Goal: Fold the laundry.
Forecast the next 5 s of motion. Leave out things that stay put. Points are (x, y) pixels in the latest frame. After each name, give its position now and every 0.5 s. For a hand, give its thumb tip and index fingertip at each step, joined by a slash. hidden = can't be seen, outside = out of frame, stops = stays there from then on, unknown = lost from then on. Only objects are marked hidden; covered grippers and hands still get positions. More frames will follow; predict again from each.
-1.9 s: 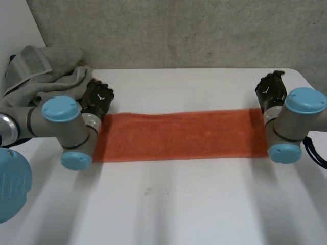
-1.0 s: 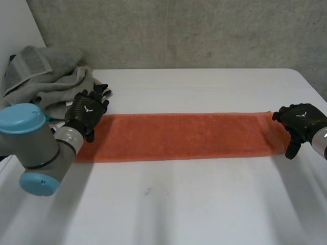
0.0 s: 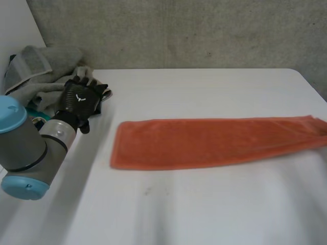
orange towel: (222, 142) (192, 144) (180, 144) (176, 143) (155, 148) (156, 147) (154, 149) (152, 149) (173, 134) (187, 124) (187, 124)
left robot hand: (86, 132)/(107, 86) (86, 132)/(107, 86) (115, 117)/(132, 68) (118, 122)/(134, 73) (102, 123)/(112, 71) (136, 153)/(144, 107) (129, 141)/(141, 95) (138, 135)/(158, 88) (141, 131)/(165, 83) (144, 134)/(168, 86) (147, 140)/(172, 94)
right robot hand: outside (141, 164)/(125, 150) (191, 148)/(168, 105) (199, 139)/(180, 110) (139, 173)/(109, 137) (174, 158)/(161, 117) (187, 152)/(179, 109) (176, 163)/(171, 132) (208, 126)/(207, 108) (229, 114)/(224, 94) (223, 141)/(210, 108)

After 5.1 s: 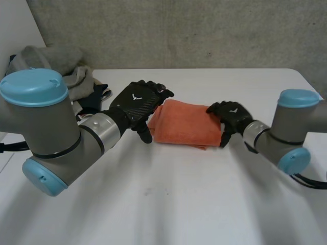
orange towel: (186, 124) (180, 125) (179, 126) (185, 124) (213, 116) (244, 110) (285, 109) (301, 109) stops
left robot hand: (148, 141)/(173, 95) (147, 144)/(171, 97) (144, 146)/(169, 100) (143, 147)/(166, 101) (140, 147)/(163, 102) (138, 147)/(161, 102) (140, 147)/(164, 101) (145, 145)/(170, 97) (161, 144)/(192, 89) (112, 85)/(132, 27) (62, 87)/(70, 60)
right robot hand: (222, 146)/(207, 111) (194, 150)/(176, 112) (207, 133)/(192, 95) (221, 126)/(205, 96) (243, 113)/(234, 92) (268, 103)/(266, 91) (306, 111)/(308, 98) (314, 114)/(324, 103) outside (229, 101)/(209, 52) (229, 159)/(202, 116)

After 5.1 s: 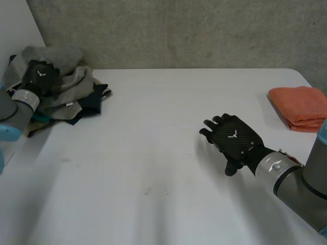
gray towel: (49, 82) (104, 76) (153, 101) (184, 157) (184, 157) (184, 157) (177, 153) (169, 130) (169, 113) (172, 105) (167, 61)
green towel: (50, 87) (52, 83) stops
left robot hand: (53, 92)/(58, 72) (127, 89)/(136, 62) (163, 91)/(176, 53) (151, 108)/(166, 60) (169, 145)/(184, 123) (180, 159)/(193, 150) (174, 115)/(186, 102) (151, 65)/(163, 45) (122, 55)/(133, 31) (100, 74)/(108, 50) (100, 80)/(108, 53)
right robot hand: (228, 174)/(200, 132) (241, 162)/(218, 117) (255, 158)/(233, 111) (265, 170)/(240, 124) (251, 200)/(224, 154) (246, 210)/(218, 164) (239, 195)/(227, 150) (235, 157)/(234, 126) (240, 113)/(236, 94) (247, 78)/(237, 58) (245, 80)/(237, 54)

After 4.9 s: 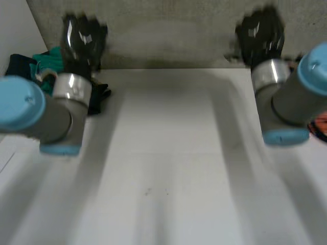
gray towel: (166, 46) (172, 121) (175, 125) (178, 129) (179, 133) (180, 134) (186, 156) (186, 152) (186, 145) (186, 139) (188, 139)
left robot hand: (97, 64)/(105, 36) (112, 143)/(122, 122) (101, 141)/(116, 112) (90, 140)/(110, 101) (107, 144)/(133, 120) (113, 141)/(128, 130) (77, 188)/(95, 166) (85, 148)/(97, 128) (96, 142)/(106, 110) (107, 136)/(116, 93) (110, 136)/(120, 91)
right robot hand: (245, 61)/(238, 36) (245, 155)/(236, 126) (261, 159)/(250, 134) (277, 164)/(263, 141) (279, 170)/(263, 146) (278, 173)/(262, 149) (308, 194)/(282, 171) (298, 155)/(275, 133) (289, 158)/(270, 131) (281, 161)/(265, 128) (287, 149)/(279, 132)

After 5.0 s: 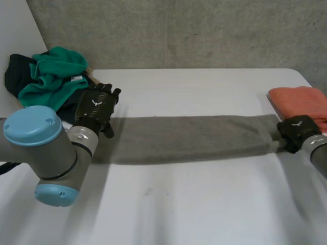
gray towel: (188, 139) (212, 143) (177, 145) (177, 141) (175, 142) (174, 146) (173, 151) (169, 147) (166, 143) (231, 87) (289, 53)
left robot hand: (110, 136)/(120, 91) (101, 130)/(109, 80) (104, 130)/(112, 80) (110, 130)/(120, 77) (122, 137)/(133, 87) (137, 150)/(148, 104) (152, 163)/(164, 121) (160, 152)/(182, 106) (168, 141)/(201, 92) (167, 130)/(199, 78) (167, 124)/(197, 70)
right robot hand: (287, 149)/(279, 132) (268, 105)/(256, 83) (171, 151)/(148, 116) (175, 143)/(157, 120) (181, 144)/(165, 120) (189, 150)/(174, 119) (198, 157)/(182, 117) (187, 160)/(175, 127) (176, 162)/(168, 138) (239, 98)/(234, 75) (295, 60)/(295, 38)

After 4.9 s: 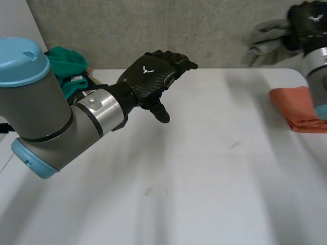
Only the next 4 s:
gray towel: (284, 43) (310, 94) stops
green towel: (53, 81) (53, 81) (53, 81) (53, 81) (52, 82) (62, 66) (172, 140) (199, 159) (199, 159)
left robot hand: (167, 121)/(197, 67) (167, 134)/(197, 82) (173, 129)/(207, 73) (88, 71)/(97, 18) (49, 90)/(55, 68) (71, 56)/(78, 35) (190, 134)/(212, 86) (166, 170)/(191, 125) (198, 189)/(219, 153)
right robot hand: (289, 47)/(287, 24) (321, 114)/(324, 94) outside (249, 87)/(237, 32) (234, 155)/(212, 109) (236, 169)/(214, 124) (258, 156)/(244, 110) (257, 176)/(236, 130) (264, 182)/(242, 136)

